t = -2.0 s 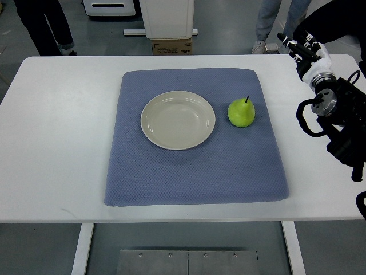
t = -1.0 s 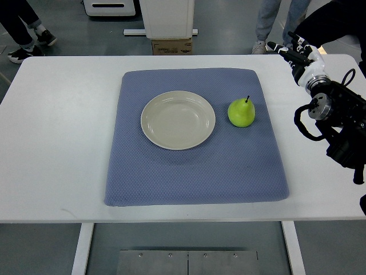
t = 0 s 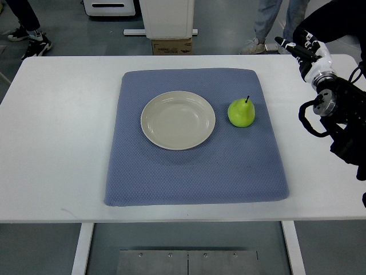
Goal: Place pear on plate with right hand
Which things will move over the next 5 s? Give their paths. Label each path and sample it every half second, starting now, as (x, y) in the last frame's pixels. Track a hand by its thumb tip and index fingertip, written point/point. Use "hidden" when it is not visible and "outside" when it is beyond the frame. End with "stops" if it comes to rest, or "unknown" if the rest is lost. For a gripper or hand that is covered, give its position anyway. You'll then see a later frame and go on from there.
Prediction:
black and white robot hand: (276, 38)/(303, 30) (287, 23)/(311, 11) (284, 35)/(308, 23) (275, 52)/(295, 37) (278, 67)/(296, 47) (271, 96)/(283, 66) (253, 119)/(260, 83) (238, 123)/(243, 86) (228, 124)/(232, 87) (230, 127)/(231, 91) (230, 128)/(231, 95)

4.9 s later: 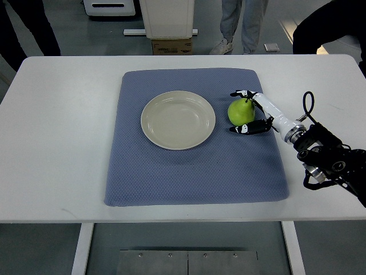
green pear: (241, 113) (239, 117) (238, 107) (228, 95) (206, 80) (176, 81) (179, 98) (191, 111) (193, 114) stops
black and white robot hand: (230, 129)/(231, 95) (228, 123)/(229, 96) (227, 113)/(228, 85) (216, 101)/(217, 72) (195, 87)/(192, 56) (165, 91)/(160, 58) (168, 108)/(165, 77) (180, 119)/(178, 91) (181, 123)/(180, 94) (182, 130)/(179, 93) (179, 120)/(177, 81)

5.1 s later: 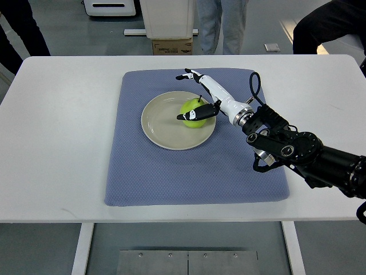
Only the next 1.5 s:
black and white robot hand: (178, 117)/(177, 78) (181, 66)/(193, 27) (206, 62)/(221, 24) (256, 44)/(275, 24)

